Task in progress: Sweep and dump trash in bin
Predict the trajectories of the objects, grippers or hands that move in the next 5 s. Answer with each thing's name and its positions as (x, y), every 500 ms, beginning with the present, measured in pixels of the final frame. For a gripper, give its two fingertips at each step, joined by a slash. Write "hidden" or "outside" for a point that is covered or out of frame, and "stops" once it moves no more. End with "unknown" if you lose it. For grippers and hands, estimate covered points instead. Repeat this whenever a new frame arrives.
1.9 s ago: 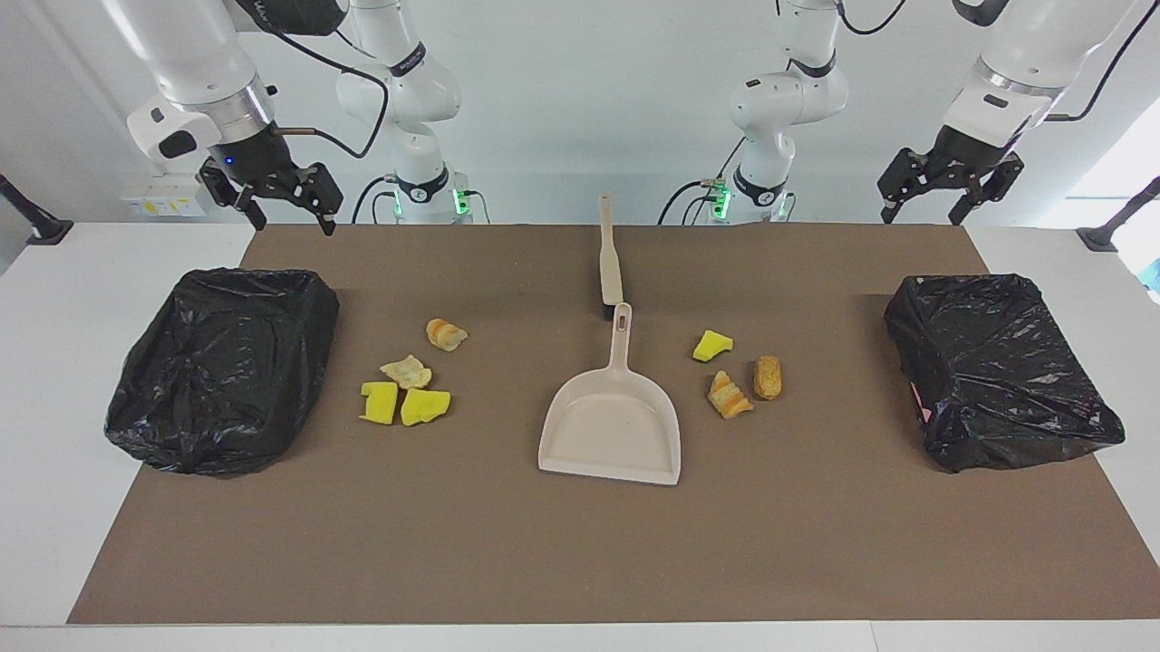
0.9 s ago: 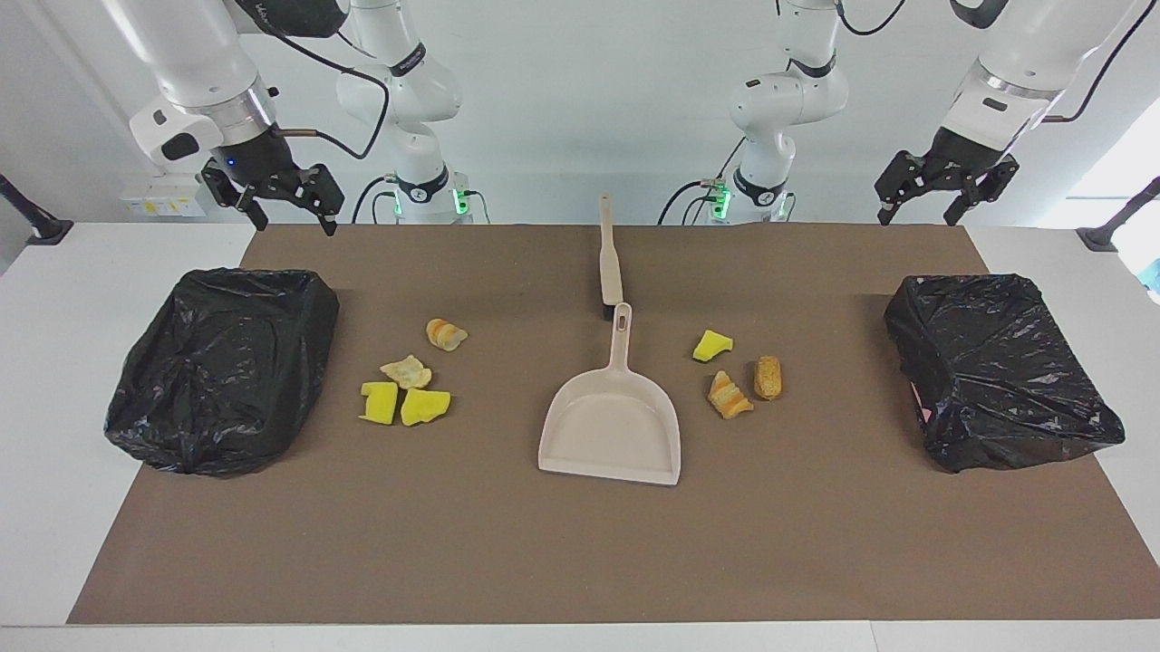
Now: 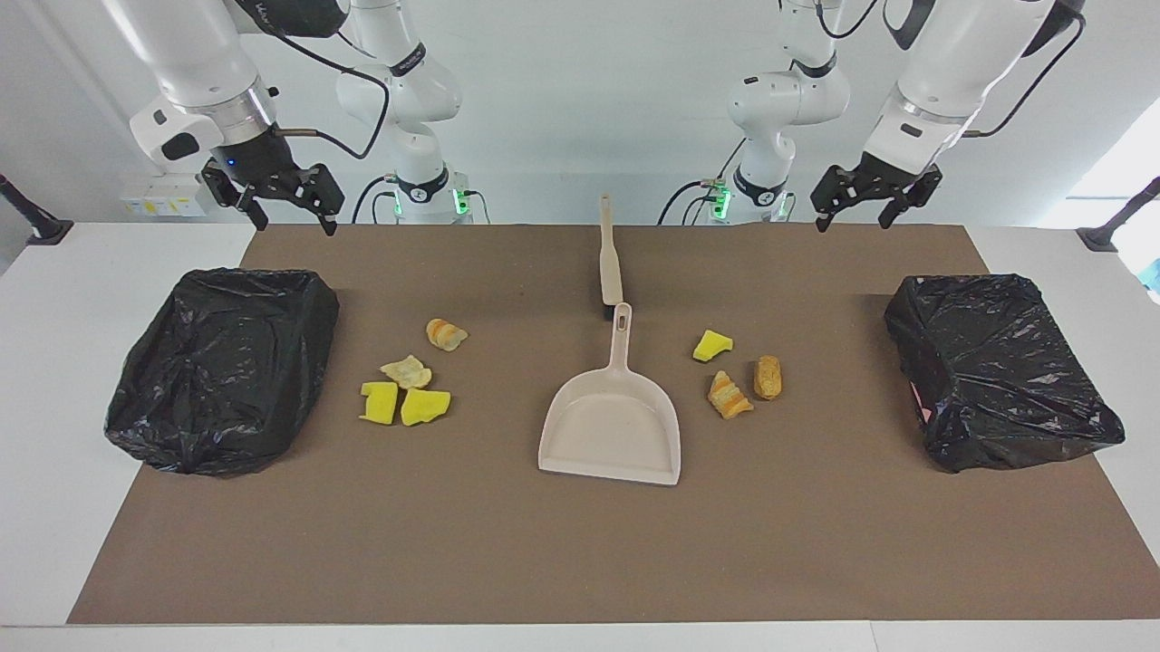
beige hand brush: (609, 263) (609, 263) (609, 263) (609, 263) (609, 263) (609, 263) (627, 270) (674, 282) (751, 312) (801, 346) (803, 357)
robot's left gripper: (825, 227)/(883, 223) (724, 225)/(779, 224) (638, 225)/(687, 226) (594, 231)/(637, 234) (589, 232)/(631, 234) (592, 236)/(620, 237) (618, 245)/(630, 245) (660, 245)/(672, 245) (744, 277)/(757, 277) (795, 321)/(808, 321) (797, 330)/(810, 330)
robot's right gripper: (265, 226)/(329, 231) (272, 227)/(336, 231) (306, 253)/(370, 252) (365, 305)/(427, 304) (414, 329)/(473, 328) (416, 331)/(475, 330) (429, 327)/(487, 325) (456, 327)/(513, 328) (518, 336)/(573, 340) (588, 343)/(640, 345) (598, 340)/(638, 341)

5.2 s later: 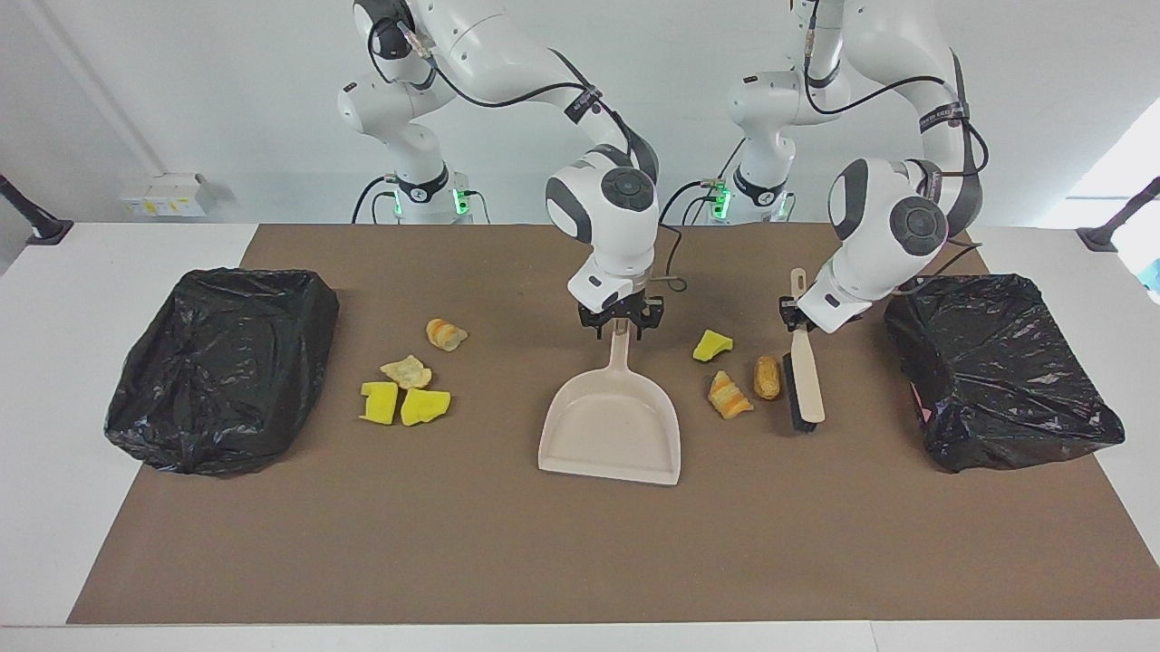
beige dustpan: (611, 415) (612, 417) (613, 418) (593, 404) (577, 372) (561, 361) (564, 362) (586, 362) (590, 361) (584, 369) (560, 364)
beige hand brush: (803, 360) (772, 347) (742, 333) (780, 352) (774, 355) (732, 346) (682, 333) (635, 317) (644, 314) (674, 320) (706, 322)
yellow and green sponge piece: (712, 344) (704, 341) (696, 337) (696, 337) (696, 337) (693, 337) (651, 326) (633, 307) (620, 320) (620, 331) (596, 321)
striped croissant piece: (729, 395) (719, 394) (709, 393) (709, 393) (709, 393) (707, 395) (657, 391) (597, 388) (603, 388) (593, 396) (571, 393)
golden brown bread roll: (767, 377) (741, 368) (716, 359) (718, 359) (718, 359) (709, 360) (660, 352) (612, 346) (610, 345) (604, 354) (580, 348)
robot's left gripper: (793, 329)/(806, 330) (770, 322)/(782, 323) (727, 305)/(740, 304) (767, 322)/(779, 321) (756, 327)/(768, 325) (715, 318)/(727, 317) (667, 307)/(679, 306) (615, 287)/(626, 287) (628, 288)/(639, 288) (657, 291)/(668, 291) (695, 293)/(707, 293)
robot's right gripper: (601, 336)/(637, 337) (601, 338)/(617, 338) (573, 338)/(589, 334) (515, 344)/(527, 333) (490, 350)/(495, 335) (479, 348)/(482, 333) (482, 356)/(484, 341) (506, 358)/(507, 344) (511, 359)/(512, 346) (502, 363)/(503, 349) (470, 368)/(472, 353)

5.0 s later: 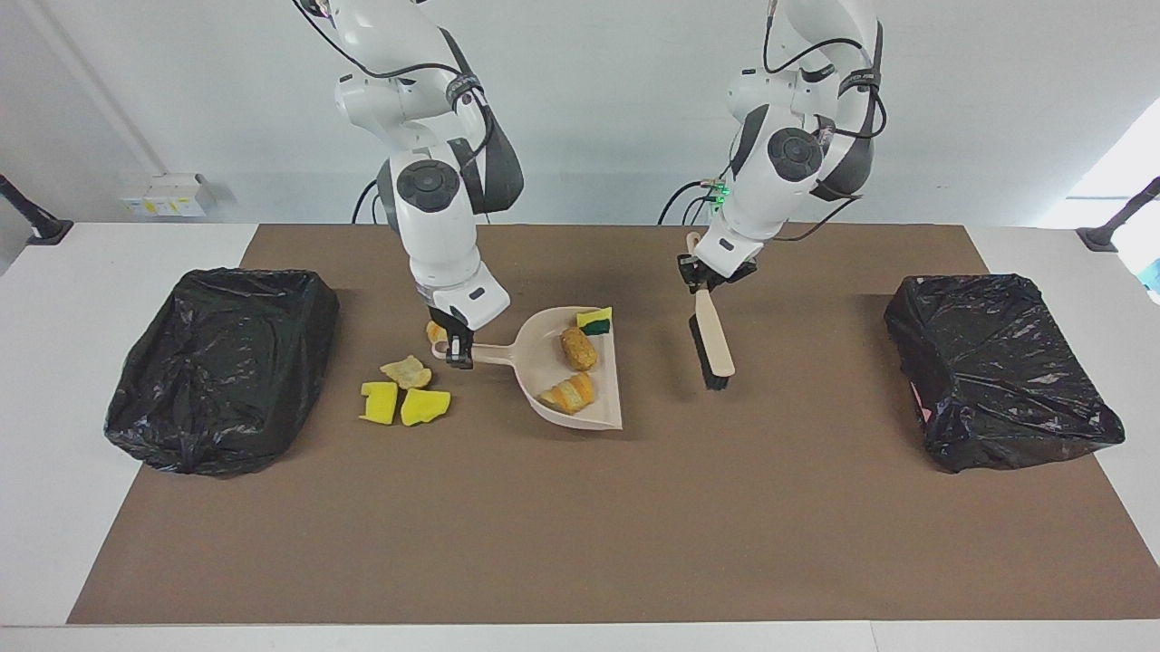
beige dustpan: (558, 364) (482, 342) (405, 319) (312, 303) (239, 305) (190, 306) (179, 306) (170, 299) (156, 286) (149, 280) (190, 297)
beige hand brush: (709, 322) (666, 302) (624, 281) (615, 284) stops
yellow and green sponge piece: (594, 321) (524, 295) (454, 270) (364, 259) (299, 266) (256, 275) (253, 285) (251, 289) (247, 294) (239, 302) (239, 302)
striped croissant piece: (569, 393) (494, 372) (418, 352) (318, 335) (239, 335) (195, 337) (204, 348) (217, 356) stops
golden brown bread roll: (578, 348) (506, 324) (434, 301) (339, 286) (271, 290) (229, 293) (224, 303) (248, 315) (275, 324) stops
robot's left gripper: (694, 291)/(706, 291) (635, 248)/(647, 247) (610, 250)/(621, 250) (602, 259)/(613, 258) (591, 263)/(626, 261) (626, 289)/(670, 283) (705, 295)/(751, 289) (763, 290)/(811, 287) (802, 285)/(851, 283) (869, 252)/(925, 250) (894, 236)/(953, 234)
robot's right gripper: (466, 367)/(468, 352) (405, 351)/(406, 334) (303, 323)/(308, 306) (200, 301)/(206, 285) (108, 285)/(119, 270) (65, 262)/(78, 247) (67, 245)/(83, 232) (73, 224)/(91, 212) (45, 207)/(64, 194) (8, 187)/(29, 175) (72, 219)/(92, 207)

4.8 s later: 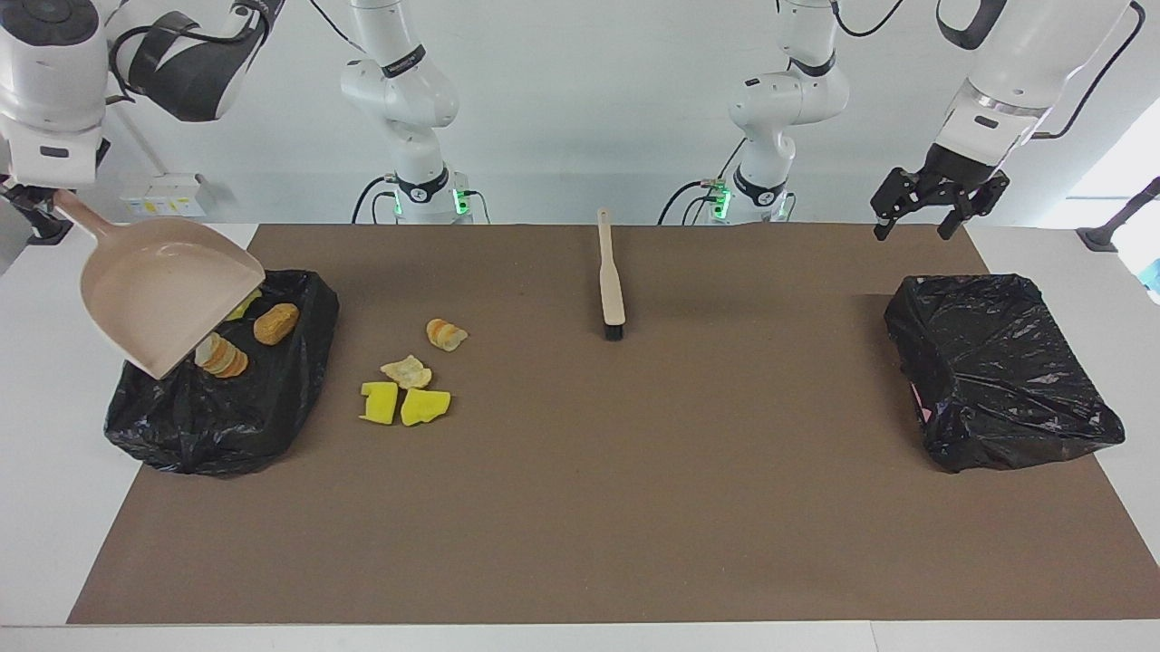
beige dustpan: (161, 286) (242, 317) (339, 342) (416, 369) (503, 414) (573, 433) (588, 450) stops
robot's left gripper: (885, 235)/(945, 234) (911, 229)/(968, 225) (901, 213)/(962, 211) (888, 212)/(949, 210) (898, 209)/(959, 206) (898, 209)/(959, 206) (898, 209)/(958, 206) (891, 209)/(953, 207) (890, 234)/(952, 232) (808, 297)/(869, 298) (685, 325)/(745, 332)
robot's right gripper: (40, 204)/(61, 192) (143, 237)/(164, 226) (281, 252)/(301, 244) (390, 271)/(410, 266) (500, 319)/(518, 318) (569, 347)/(587, 346) (579, 368)/(596, 367) (562, 359)/(613, 357) (535, 310)/(589, 308) (541, 276)/(592, 273) (562, 248)/(610, 247)

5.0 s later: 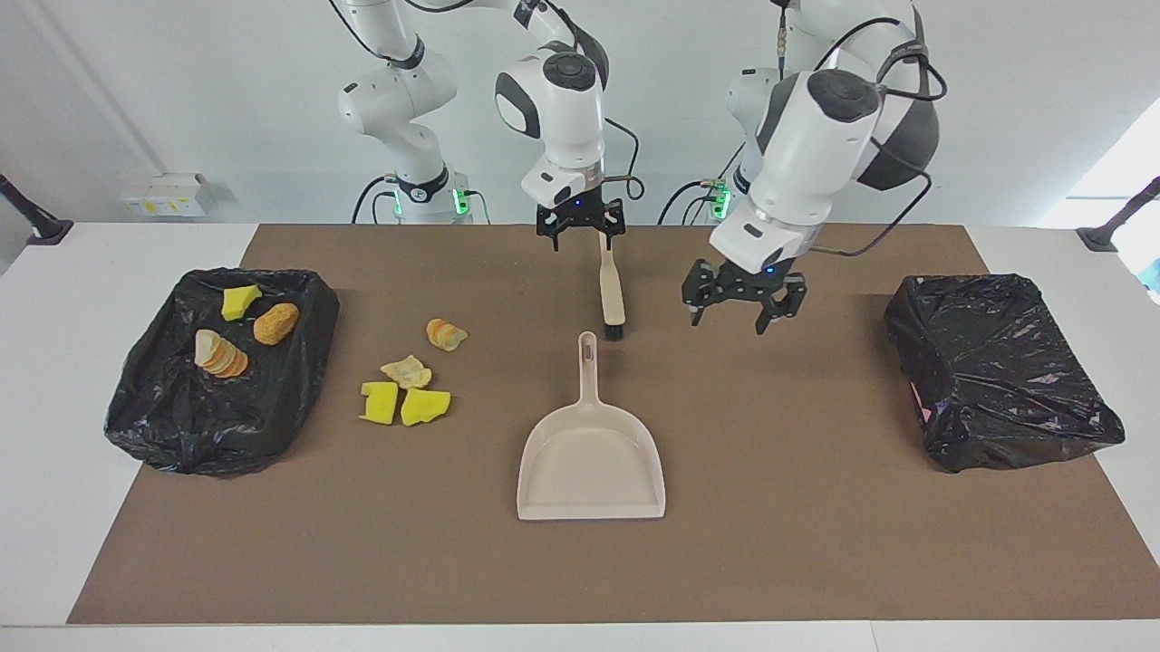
beige dustpan: (591, 453) (591, 453) (591, 453) (591, 453) (588, 453) (614, 463) (674, 432) (701, 368) (676, 333) (651, 335) (650, 337)
beige hand brush: (611, 281) (611, 281) (611, 281) (611, 281) hidden (562, 277) (509, 282) (436, 298) (358, 324) (349, 348) (399, 351)
pale crumpled food scrap: (406, 371) (406, 371) (406, 371) (406, 371) (406, 371) (406, 371) (406, 371) (406, 371) (406, 371) (406, 371) (440, 359)
square yellow sponge piece: (379, 402) (379, 402) (379, 402) (379, 402) (379, 402) (379, 402) (379, 402) (379, 402) (379, 402) (379, 402) (431, 400)
wedge-shaped yellow sponge piece: (424, 406) (424, 406) (424, 406) (424, 406) (424, 406) (424, 406) (424, 406) (424, 406) (424, 406) (424, 406) (469, 396)
robot's left gripper: (695, 323)/(755, 330) (606, 357)/(661, 364) (579, 373)/(630, 380) (571, 376)/(620, 383) (579, 373)/(610, 377) (612, 379)/(629, 381) (707, 357)/(724, 366) (784, 315)/(794, 331) (756, 300)/(762, 315) (717, 293)/(724, 305) (718, 296)/(726, 307)
robot's right gripper: (560, 249)/(608, 248) (579, 248)/(624, 247) (585, 250)/(625, 248) (588, 250)/(620, 249) (596, 249)/(607, 249) (567, 241)/(578, 242) (510, 237)/(523, 238) (429, 257)/(443, 257) (354, 284)/(368, 283) (346, 310)/(359, 310) (385, 317)/(399, 317)

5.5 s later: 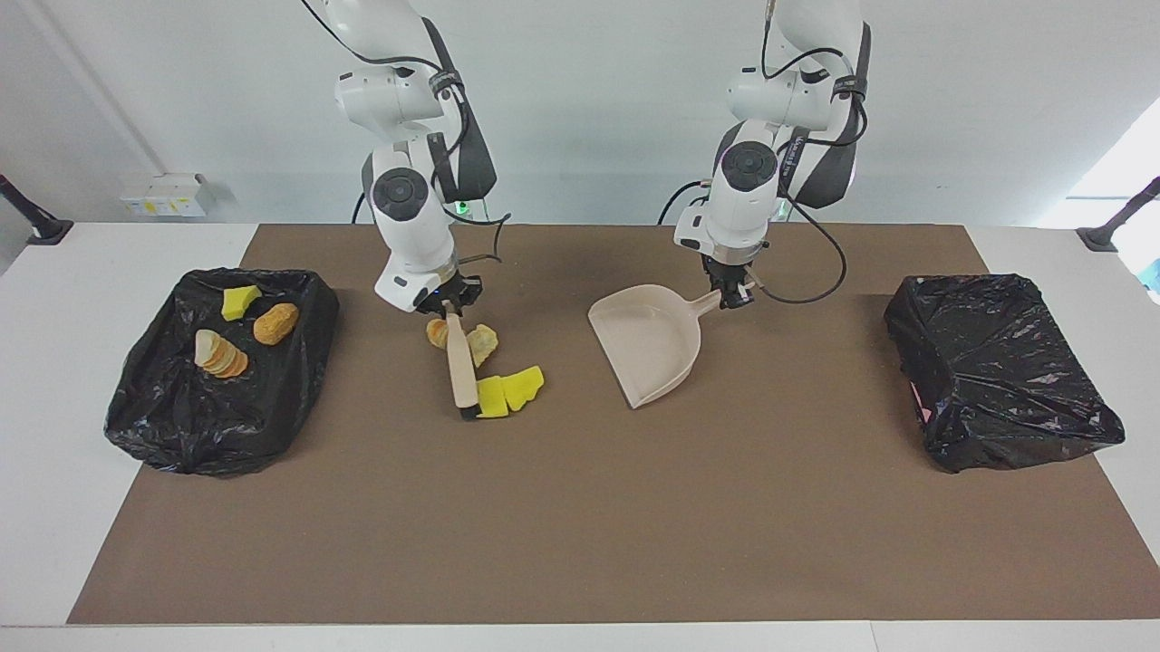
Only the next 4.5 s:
beige hand brush: (459, 353) (529, 336) (586, 312) (552, 293) (467, 302) (423, 306) (423, 308) (465, 306) (521, 318) (580, 328)
small orange pastry piece: (446, 333) (446, 333) (446, 333) (446, 333) (446, 333) (446, 333) (449, 333) (485, 336) (536, 351) (592, 369)
pale crumpled food scrap: (480, 344) (525, 326) (530, 320) (531, 319) (531, 319) (531, 319) (531, 319) (531, 319) (559, 320) (596, 313)
square yellow sponge piece: (491, 397) (559, 380) (618, 358) (623, 355) stops
wedge-shaped yellow sponge piece: (522, 386) (589, 376) (641, 366) (647, 364) stops
robot's right gripper: (448, 316)/(461, 313) (521, 300)/(533, 298) (574, 275)/(586, 271) (546, 250)/(559, 246) (459, 260)/(472, 259) (425, 260)/(437, 262) (428, 271)/(440, 273) (476, 266)/(488, 268) (537, 280)/(548, 283) (594, 296)/(605, 298)

